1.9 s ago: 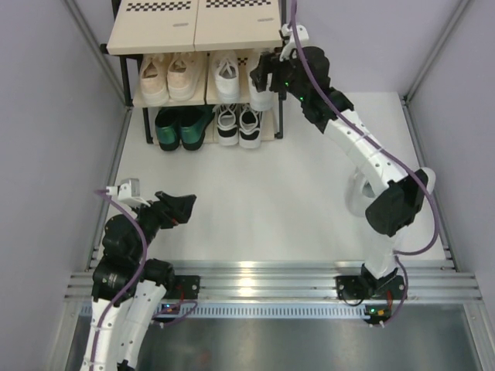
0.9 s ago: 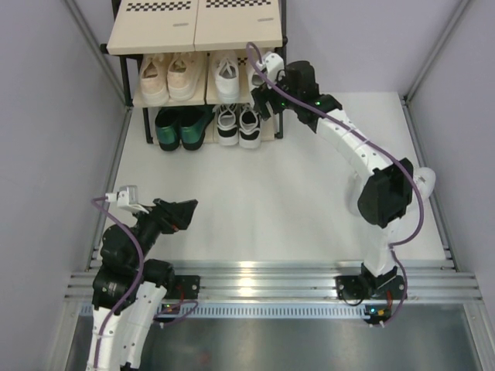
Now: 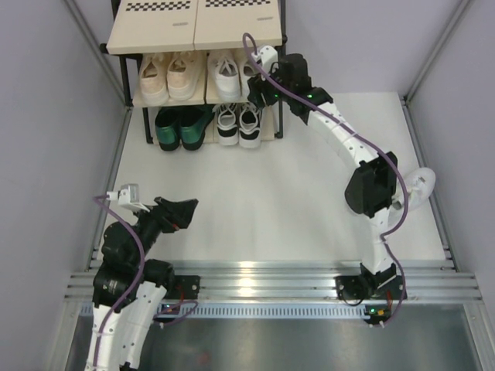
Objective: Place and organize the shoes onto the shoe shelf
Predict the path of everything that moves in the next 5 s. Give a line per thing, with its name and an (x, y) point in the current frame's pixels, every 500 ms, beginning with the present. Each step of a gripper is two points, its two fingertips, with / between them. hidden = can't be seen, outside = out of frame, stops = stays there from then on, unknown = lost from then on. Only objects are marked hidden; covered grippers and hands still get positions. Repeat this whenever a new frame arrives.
robot's left gripper: (176, 202)/(195, 199) (176, 202)/(196, 199) (185, 187)/(204, 181) (194, 140)/(213, 133) (210, 99)/(232, 96) (212, 93)/(234, 89) (217, 93)/(233, 92) (222, 93)/(237, 94) (221, 93)/(240, 94) (214, 87)/(235, 83) (220, 90)/(241, 86)
robot's right gripper: (248, 98)/(261, 87) (240, 103)/(258, 90) (252, 104)/(274, 84) (293, 172)/(305, 151) (304, 178)/(315, 157) (304, 180)/(314, 159) (305, 180)/(315, 159) (306, 179)/(316, 159) (307, 178)/(317, 158) stops

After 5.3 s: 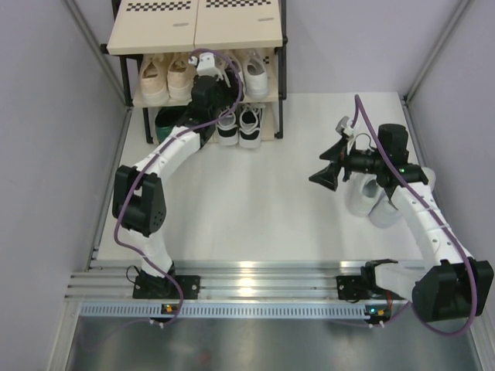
robot's left gripper: (221, 88)/(240, 84) (219, 88)/(235, 86) (214, 90)/(228, 89) (213, 91)/(225, 90) (212, 92)/(232, 92) (197, 98)/(222, 99) (174, 172)/(198, 172) (168, 192)/(190, 192) (167, 198)/(189, 196) stops
robot's right gripper: (310, 177)/(320, 157) (310, 177)/(320, 157) (311, 176)/(321, 156) (311, 176)/(321, 156) (311, 176)/(321, 156) (303, 155)/(316, 133) (249, 102)/(274, 84) (245, 87)/(269, 77) (251, 85)/(267, 79) (251, 86)/(259, 83) (246, 88)/(253, 86)

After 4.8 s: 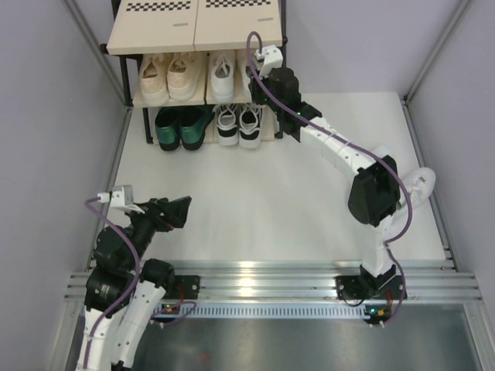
chunky white sneaker: (368, 182) (368, 182) (368, 182) (368, 182) (368, 181) (368, 181) (368, 179) (354, 167) (325, 160) (313, 166) (309, 171)
robot's left gripper: (167, 198)/(188, 196) (166, 199)/(187, 197) (166, 200)/(187, 198) (167, 200)/(187, 198) (195, 206)/(213, 201) (207, 218)/(222, 210) (220, 220)/(236, 214) (259, 225)/(280, 226) (293, 207)/(316, 220) (282, 189)/(302, 212) (294, 180)/(311, 204)
robot's right gripper: (248, 87)/(256, 84) (243, 90)/(249, 88) (232, 96)/(247, 90) (241, 104)/(266, 84) (340, 157)/(363, 138) (378, 186)/(399, 179) (370, 181)/(388, 174) (369, 172)/(370, 172) (334, 166)/(335, 166) (320, 174)/(321, 174) (318, 176)/(319, 176)

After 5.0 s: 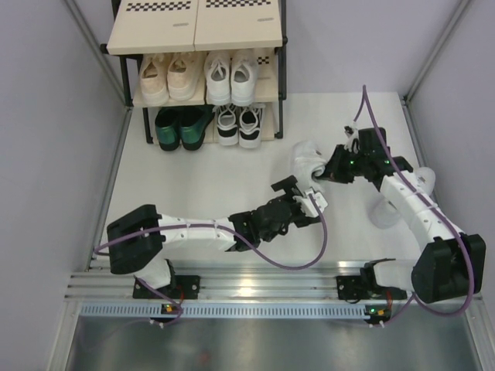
chunky white sneaker: (309, 171) (306, 171) (301, 173) (294, 185) (291, 192) (292, 192) (294, 192) (297, 187) (290, 157) (283, 127) (253, 70)
robot's left gripper: (295, 179)/(312, 203) (305, 172)/(319, 192) (297, 171)/(313, 189) (284, 187)/(299, 203) (272, 202)/(288, 214) (265, 208)/(286, 219) (270, 201)/(292, 212) (279, 203)/(286, 207) (265, 196)/(274, 202) (262, 159)/(273, 166) (234, 87)/(249, 92)
robot's right gripper: (318, 176)/(318, 176) (316, 176)/(317, 177) (313, 175)/(316, 176) (302, 187)/(310, 188) (303, 196)/(320, 183) (321, 192)/(335, 174) (326, 193)/(339, 176) (328, 192)/(342, 176) (330, 192)/(344, 176) (334, 190)/(349, 175) (335, 189)/(351, 174)

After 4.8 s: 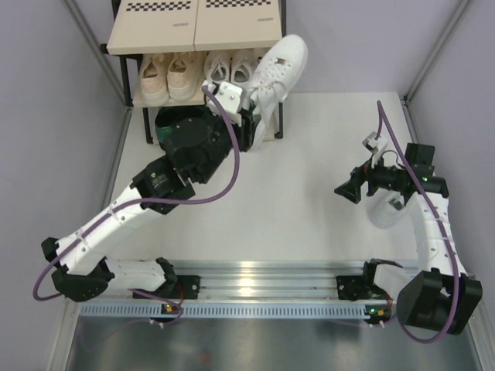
chunky white sneaker: (271, 87) (215, 36) (158, 20) (151, 18) (145, 16) (143, 15) (144, 19) (144, 22) stops
robot's left gripper: (244, 109)/(258, 115) (197, 53)/(212, 55) (145, 23)/(160, 21) (140, 18)/(156, 17) (130, 16)/(146, 15) (129, 15)/(145, 14) (119, 5)/(144, 2) (101, 0)/outside (121, 95)/(154, 88) (189, 199)/(206, 192) (204, 213)/(218, 204)
robot's right gripper: (335, 189)/(351, 174) (336, 189)/(351, 174) (336, 190)/(352, 175) (339, 189)/(356, 175) (341, 188)/(357, 174) (342, 188)/(359, 174) (344, 187)/(361, 174) (344, 187)/(361, 174) (357, 178)/(381, 169) (389, 179)/(419, 173) (408, 192)/(434, 191)

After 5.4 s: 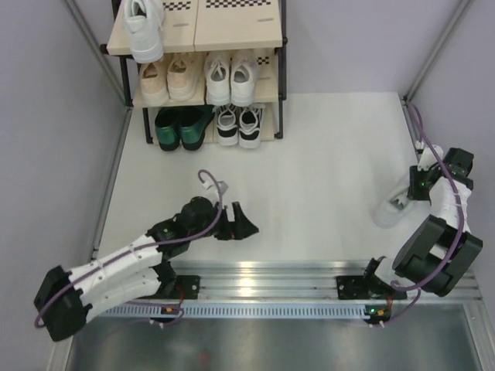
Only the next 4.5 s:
chunky white sneaker: (402, 198) (364, 185) (327, 178) (314, 176) (311, 172) (302, 180) (287, 194) (283, 198) (286, 195) (288, 194)
robot's left gripper: (238, 228)/(256, 228) (291, 224)/(309, 243) (301, 201)/(323, 224) (300, 190)/(322, 212) (297, 184)/(317, 201) (274, 201)/(292, 213) (262, 213)/(280, 221) (259, 216)/(281, 226) (262, 208)/(285, 220) (267, 214)/(277, 219)
robot's right gripper: (411, 195)/(416, 195) (385, 183)/(386, 183) (336, 176)/(337, 176) (325, 176)/(326, 176) (322, 173)/(323, 173) (310, 188)/(316, 184) (303, 202)/(317, 187) (311, 193)/(325, 181) (318, 190)/(332, 178) (322, 188)/(337, 177)

